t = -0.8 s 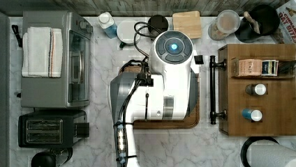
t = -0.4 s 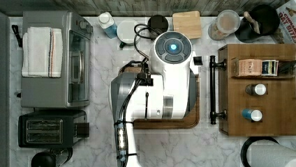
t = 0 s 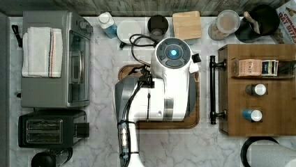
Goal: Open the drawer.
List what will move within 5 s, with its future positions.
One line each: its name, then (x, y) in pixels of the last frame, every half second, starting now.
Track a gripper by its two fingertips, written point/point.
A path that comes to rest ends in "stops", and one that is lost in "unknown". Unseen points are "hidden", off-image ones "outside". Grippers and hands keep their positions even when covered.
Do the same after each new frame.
gripper: (173, 85)/(152, 75) (190, 73)/(167, 71) (221, 77)/(198, 76) (233, 82)/(211, 81) (225, 84)/(203, 84) (224, 86)/(203, 85) (222, 87)/(202, 85) (220, 86)/(200, 85) (219, 87)/(200, 88) (216, 92)/(198, 92) (211, 94)/(193, 92)

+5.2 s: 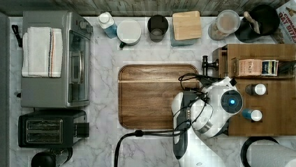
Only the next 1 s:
wooden drawer with black handle: (248, 90) (240, 90) (221, 90)
gripper: (209, 93)/(191, 90) (202, 93)/(184, 88) (181, 93)/(163, 90)

